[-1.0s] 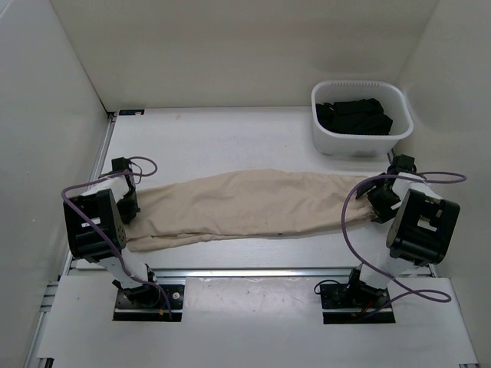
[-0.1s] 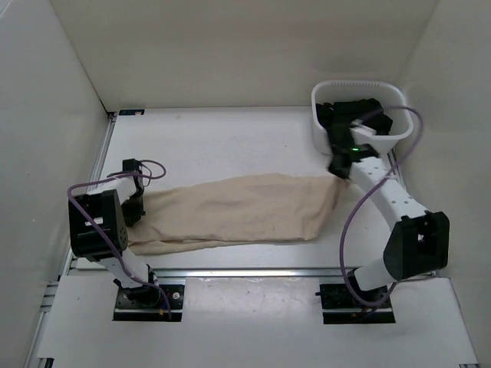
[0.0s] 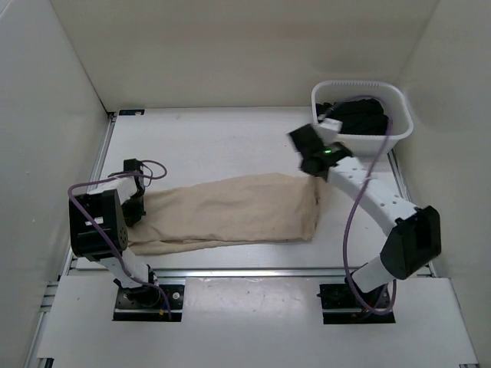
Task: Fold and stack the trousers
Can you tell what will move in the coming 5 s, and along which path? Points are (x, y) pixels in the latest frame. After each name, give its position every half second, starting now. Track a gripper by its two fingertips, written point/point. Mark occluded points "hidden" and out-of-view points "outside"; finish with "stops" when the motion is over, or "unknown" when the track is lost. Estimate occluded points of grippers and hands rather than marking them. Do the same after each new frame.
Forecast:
beige trousers: (229, 211) (216, 212) (216, 212) (216, 212) (215, 212) (220, 212) (271, 204) (278, 201) (267, 212) (260, 214) (258, 208)
robot's left gripper: (129, 224)/(131, 224) (127, 224)/(130, 224) (127, 223)/(130, 223) (126, 223)/(130, 223) (127, 225)/(131, 225) (127, 225)/(133, 225) (135, 186)/(149, 185) (141, 201)/(154, 201) (141, 203)/(155, 203) (140, 213)/(154, 213) (135, 211)/(150, 211)
robot's right gripper: (315, 166)/(315, 166) (229, 208)/(230, 208) (208, 214)/(221, 206) (244, 209)/(251, 207) (274, 203)/(296, 208) (282, 224)/(283, 224) (335, 178)/(335, 178) (243, 220)/(245, 219) (232, 200)/(235, 200) (235, 240)/(235, 240) (218, 226)/(239, 216)

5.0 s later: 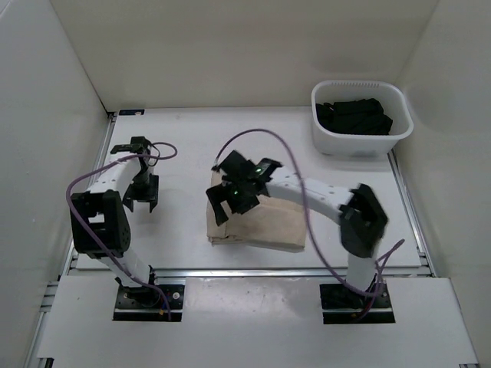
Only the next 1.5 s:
robot's left gripper: (133, 211)/(151, 211) (121, 217)/(149, 216) (103, 235)/(132, 229) (97, 228)/(127, 221)
robot's right gripper: (218, 222)/(239, 212) (308, 221)/(337, 227) (341, 198)/(372, 211) (341, 211)/(371, 223)

